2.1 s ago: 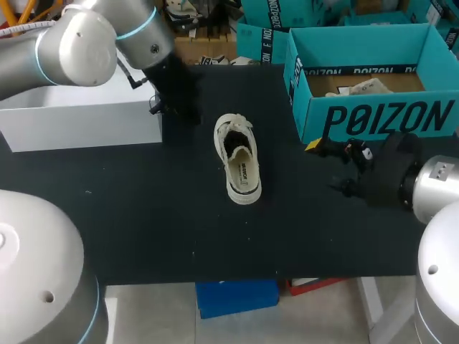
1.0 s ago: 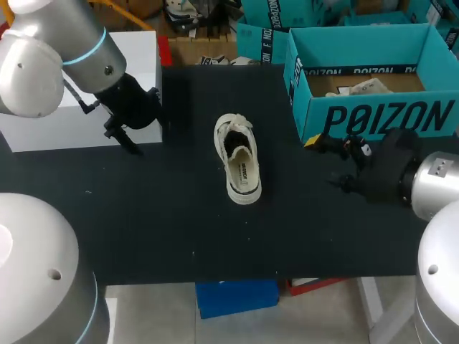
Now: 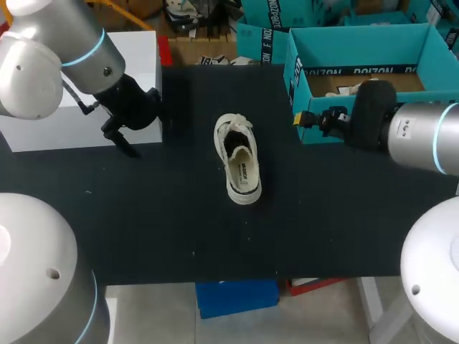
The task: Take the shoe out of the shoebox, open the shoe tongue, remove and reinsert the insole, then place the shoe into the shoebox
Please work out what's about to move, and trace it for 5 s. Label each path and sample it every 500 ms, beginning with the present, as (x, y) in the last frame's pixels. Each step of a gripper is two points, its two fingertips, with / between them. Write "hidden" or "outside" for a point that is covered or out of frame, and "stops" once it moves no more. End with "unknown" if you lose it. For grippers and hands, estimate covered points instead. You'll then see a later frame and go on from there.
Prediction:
robot's left gripper: (170, 126)/(145, 153) (170, 126)/(145, 153) (157, 119)/(138, 149) (153, 116)/(140, 147) (158, 115)/(146, 147) stops
robot's right gripper: (296, 118)/(325, 128) (293, 117)/(322, 118) (292, 116)/(321, 117) (294, 115)/(322, 114) (287, 118)/(314, 111) (284, 117)/(310, 110) (277, 101)/(302, 104) (275, 75)/(294, 89) (275, 67)/(294, 82) (273, 42)/(292, 68) (266, 39)/(294, 62)

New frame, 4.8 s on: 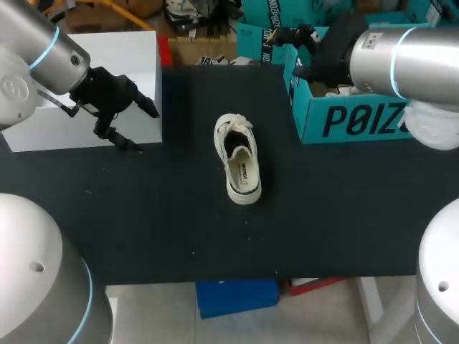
robot's right gripper: (268, 40)/(291, 67) (263, 39)/(294, 59) (270, 45)/(301, 65) (267, 69)/(300, 81) (261, 92)/(293, 101) (261, 99)/(294, 103) (256, 114)/(289, 115) (255, 115)/(288, 115) (250, 127)/(285, 116) (242, 140)/(275, 126) (244, 145)/(277, 135)

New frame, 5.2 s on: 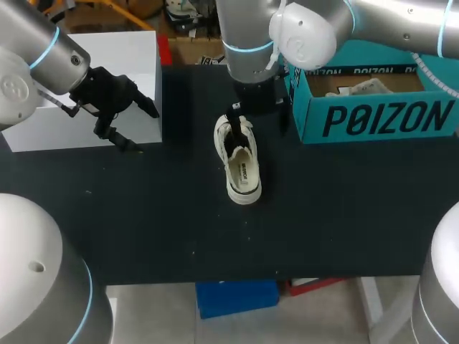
black and white canvas sneaker: (238, 158) (238, 158) (238, 158) (238, 158) (238, 158) (239, 158) (240, 159) (240, 159) (240, 155) (240, 129) (247, 113)
robot's right gripper: (245, 145)/(279, 135) (250, 145)/(283, 136) (249, 150)/(282, 141) (251, 152)/(283, 144) (249, 156)/(280, 149) (252, 162)/(265, 159) (258, 161)/(259, 160) (258, 161)/(259, 160) (257, 159)/(258, 158) (257, 127)/(258, 127) (263, 108)/(264, 107)

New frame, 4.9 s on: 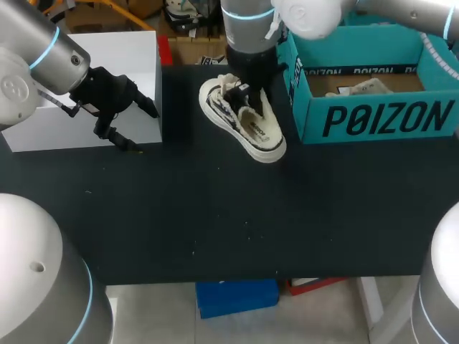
black and white canvas sneaker: (243, 117) (261, 96) (275, 92) (297, 89) (316, 82) (320, 76) (322, 71) (331, 54) (340, 37) (347, 27) (354, 28)
robot's right gripper: (261, 113)/(262, 112) (277, 85)/(277, 84) (283, 77)/(283, 76) (290, 84)/(290, 83) (320, 61)/(319, 60) (321, 60)/(321, 59) (325, 51)/(324, 50) (339, 23)/(339, 23) (347, 15)/(346, 14) (346, 12)/(346, 11) (352, 13)/(351, 12)

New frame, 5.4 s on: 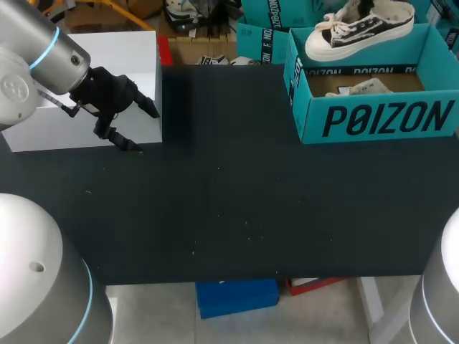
black and white canvas sneaker: (359, 29) (359, 40) (360, 51) (360, 64) (359, 73) (358, 76) (359, 78) stops
robot's right gripper: (360, 15)/(360, 14) (366, 22)/(366, 21) (364, 36)/(364, 36) (361, 52)/(361, 52) (361, 67)/(361, 66) (360, 67)/(360, 67) (363, 68)/(363, 67) (365, 68)/(364, 65) (371, 63)/(366, 44) (381, 47)/(377, 28) (392, 35)/(400, 17)

